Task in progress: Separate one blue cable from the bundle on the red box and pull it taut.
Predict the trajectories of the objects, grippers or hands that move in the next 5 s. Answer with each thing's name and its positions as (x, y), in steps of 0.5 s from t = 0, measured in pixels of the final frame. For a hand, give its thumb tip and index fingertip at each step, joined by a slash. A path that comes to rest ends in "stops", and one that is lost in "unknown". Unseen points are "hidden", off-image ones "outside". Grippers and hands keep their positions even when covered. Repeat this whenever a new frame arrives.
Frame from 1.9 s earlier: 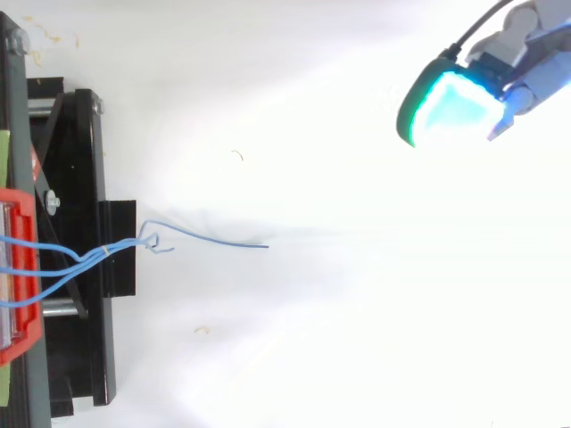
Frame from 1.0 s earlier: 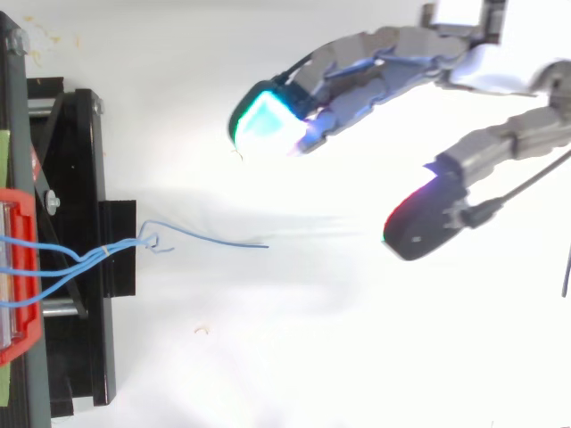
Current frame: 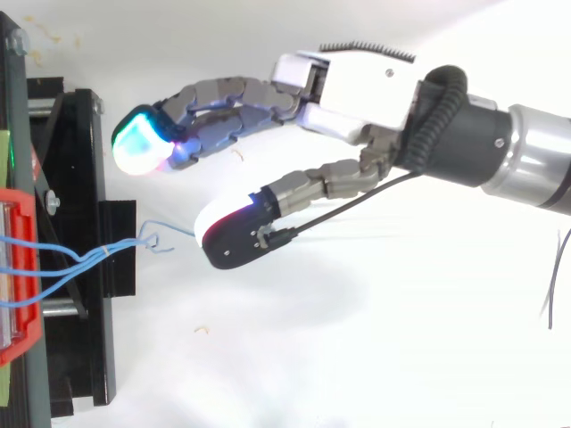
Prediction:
blue cable with hooked end: (87, 256) (87, 257) (88, 264) (95, 269) (103, 278) (104, 299) (102, 332) (107, 345) (112, 345) (109, 354) (110, 353)
long blue cable: (129, 243) (129, 244) (128, 260) (130, 271) (134, 281) (131, 304) (122, 341) (123, 358) (128, 356) (125, 363) (126, 362)
short blue cable: (87, 267) (87, 267) (87, 275) (91, 283) (98, 291) (100, 309) (98, 339) (103, 350) (107, 352) (106, 359) (107, 358)
robot hand with glowing fingertips: (201, 236)/(134, 168) (179, 271)/(122, 219) (164, 307)/(122, 262) (170, 320)/(138, 278) (175, 328)/(149, 290) (162, 340)/(135, 320) (148, 375)/(119, 366) (147, 408)/(128, 387) (151, 406)/(137, 390) (151, 416)/(130, 398) (147, 410)/(132, 397)

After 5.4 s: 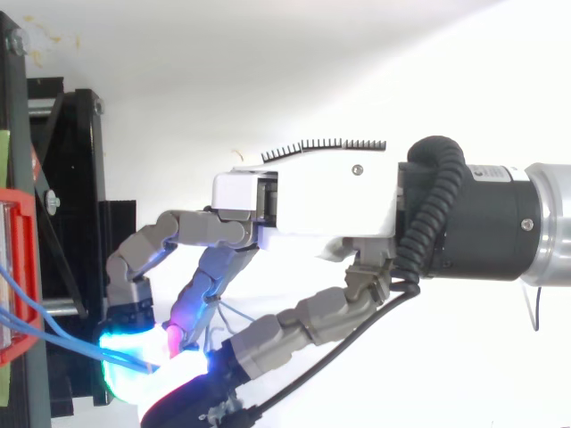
short blue cable: (107, 358) (108, 359) (109, 361) (112, 367) stops
robot hand with glowing fingertips: (145, 405)/(134, 397) (148, 404)/(133, 396) (151, 403)/(132, 395) (162, 411)/(134, 398) (143, 394)/(139, 394) (170, 405)/(134, 396) (154, 400)/(138, 393) (154, 400)/(138, 393) (159, 403)/(136, 393) (155, 396)/(136, 391) (146, 383)/(136, 388)

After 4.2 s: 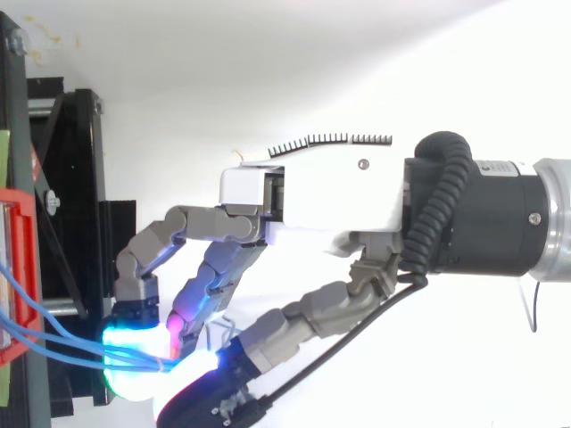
long blue cable: (132, 360) (131, 355) (131, 351) (130, 346) (131, 350) (133, 354) (134, 358) (133, 357) (132, 357) (133, 359) (132, 352)
robot hand with glowing fingertips: (160, 404)/(136, 392) (151, 391)/(136, 389) (142, 378)/(136, 386) (134, 365)/(136, 383) (145, 379)/(135, 385) (156, 393)/(134, 387) (168, 407)/(134, 389) (155, 393)/(135, 388) (143, 380)/(137, 387) (162, 407)/(137, 389) (134, 372)/(146, 385)

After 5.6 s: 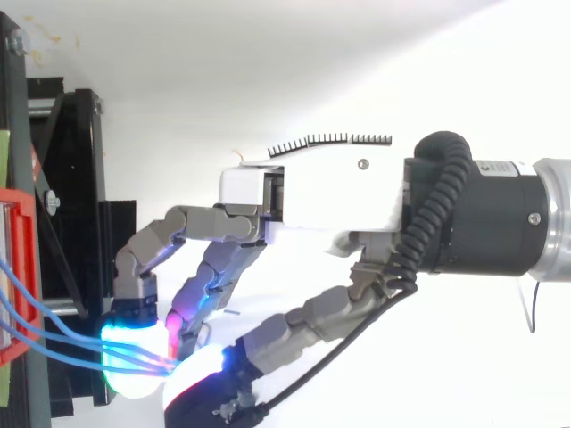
blue cable with hooked end: (120, 346) (120, 339) (123, 337) (125, 337) (124, 330) (124, 323) (125, 282) (125, 226) (127, 217) (129, 213) (131, 211)
long blue cable: (132, 359) (131, 350) (133, 348) (134, 349) (133, 339) (133, 332) (124, 301) (113, 262) (123, 272) (118, 278) (110, 284)
short blue cable: (116, 370) (114, 363) (116, 363) (117, 368) (115, 360) (114, 361) (109, 341) (102, 311) (99, 325) (96, 329) (93, 330)
robot hand with glowing fingertips: (169, 395)/(135, 391) (126, 354)/(144, 383) (146, 383)/(152, 385) (160, 406)/(152, 390) (133, 373)/(150, 388) (125, 365)/(151, 385) (127, 314)/(152, 332) (126, 242)/(152, 261) (154, 278)/(146, 262) (158, 276)/(149, 259) (156, 263)/(155, 255)

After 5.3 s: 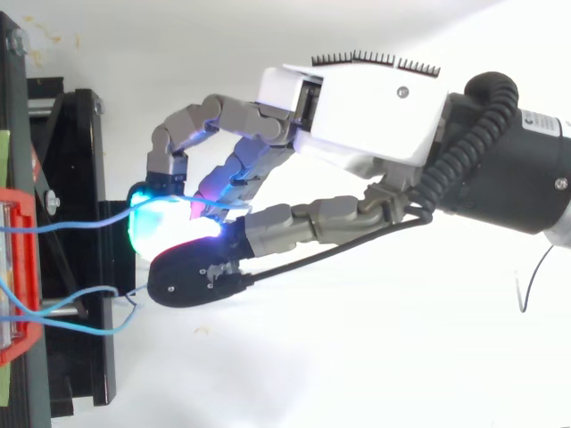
blue cable with hooked end: (132, 210) (140, 193) (148, 177) (156, 160) (139, 144) (139, 150) (135, 136) (141, 128) (138, 172) (143, 214) (152, 241)
robot hand with glowing fingertips: (154, 256)/(158, 253) (175, 229)/(180, 223) (196, 202)/(201, 193) (217, 175)/(223, 162) (181, 148)/(186, 133) (177, 140)/(179, 119) (176, 127)/(179, 104) (190, 99)/(193, 77) (180, 140)/(180, 117) (187, 191)/(182, 169) (208, 230)/(197, 212)

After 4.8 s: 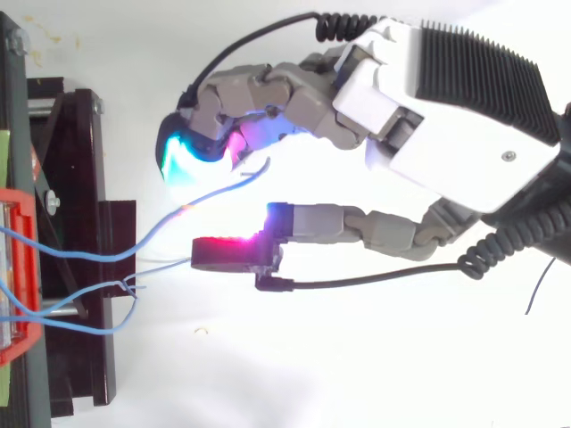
blue cable with hooked end: (152, 233) (153, 254) (155, 276) (157, 292) (159, 287) (161, 282) (165, 279) (171, 282) stops
robot hand with glowing fingertips: (203, 218)/(193, 198) (215, 248)/(204, 232) (227, 278)/(216, 266) (237, 301)/(225, 294) (238, 301)/(227, 298) (238, 301)/(229, 303) (238, 303)/(230, 308) (237, 314)/(229, 319) (236, 317)/(227, 324) stops

